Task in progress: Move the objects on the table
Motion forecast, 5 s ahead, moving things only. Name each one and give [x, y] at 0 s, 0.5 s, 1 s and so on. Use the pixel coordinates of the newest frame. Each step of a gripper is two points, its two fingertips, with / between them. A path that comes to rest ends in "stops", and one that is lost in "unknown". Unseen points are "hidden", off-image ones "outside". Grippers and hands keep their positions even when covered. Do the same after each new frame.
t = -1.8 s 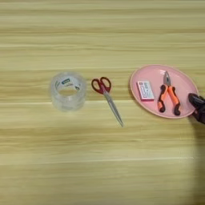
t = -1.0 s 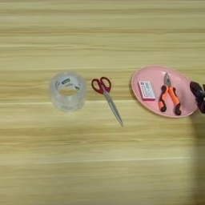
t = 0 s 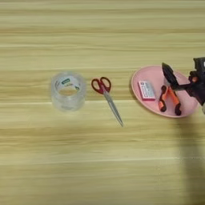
red-handled scissors: [107, 97] [107, 97] [107, 97] [107, 97] [107, 97] [107, 97] [107, 97] [109, 98] [112, 99] [117, 99] [118, 99]
black robot gripper: [162, 63]/[194, 53] [136, 59]/[163, 42] [119, 61]/[135, 35] [108, 84]/[116, 59] [98, 104]/[100, 80] [90, 99]/[91, 75] [87, 110]/[89, 85] [94, 108]/[97, 84] [101, 106]/[106, 83] [106, 106]/[110, 83] [101, 96]/[105, 73]

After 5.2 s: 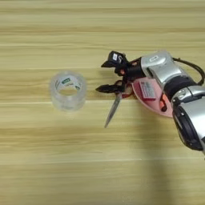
clear tape roll: [68, 91] [68, 91] [68, 91] [68, 91] [77, 90] [86, 89] [92, 87] [90, 86] [88, 84] stops
black robot gripper: [96, 89]/[101, 66] [86, 88]/[92, 65] [76, 87]/[82, 63] [66, 85]/[72, 61] [72, 84]/[80, 60] [77, 82]/[87, 59] [85, 79]/[98, 57] [100, 70]/[119, 54] [115, 60]/[141, 52] [135, 62]/[164, 58] [157, 67]/[187, 66]

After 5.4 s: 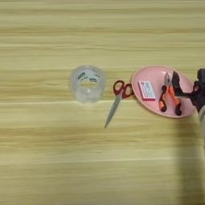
pink plate: [166, 92] [166, 92] [166, 92] [166, 92] [162, 90] [162, 90] [167, 91] [172, 93] [175, 94] [174, 93] [171, 94]
small white and red box: [147, 91] [147, 91] [147, 91] [147, 91] [143, 87] [143, 87] [147, 88] [152, 89] [154, 89] [154, 89] [152, 92]
orange and black pliers: [169, 95] [169, 95] [169, 95] [169, 95] [163, 93] [163, 93] [167, 94] [172, 96] [174, 97] [173, 97] [171, 97]
black robot gripper: [174, 71]/[203, 72] [177, 81]/[203, 82] [176, 89]/[203, 89] [171, 97]/[200, 95] [159, 93]/[188, 91] [155, 90]/[184, 87] [147, 90]/[176, 87] [152, 92]/[182, 88] [157, 94]/[186, 89] [155, 101]/[184, 92] [154, 102]/[182, 92]

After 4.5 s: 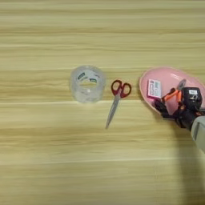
pink plate: [174, 93] [171, 94] [168, 94] [163, 94] [162, 95] [161, 95] [158, 95] stops
small white and red box: [154, 89] [152, 92] [149, 91] [144, 91] [143, 91] [142, 91] [138, 94] stops
orange and black pliers: [173, 97] [171, 97] [168, 97] [163, 96] [161, 95] [159, 96] [155, 97] [157, 94] [169, 85] [203, 74] hidden
black robot gripper: [155, 101]/[184, 92] [154, 102]/[182, 92] [154, 101]/[180, 90] [152, 100]/[176, 92] [153, 99]/[168, 98] [157, 102]/[165, 100] [156, 103]/[161, 101] [159, 100]/[163, 99] [171, 91]/[175, 90] [203, 81]/[203, 79] outside

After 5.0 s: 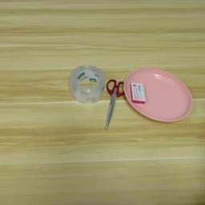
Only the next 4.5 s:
orange and black pliers: hidden hidden [202, 96] [198, 96] stops
black robot gripper: outside outside [200, 101]/[203, 99] [192, 100]/[203, 96] [193, 98]/[203, 93] [198, 94]/[203, 90] [196, 79]/[203, 76] [169, 68]/[195, 64] [136, 72]/[165, 65] [133, 81]/[161, 74]

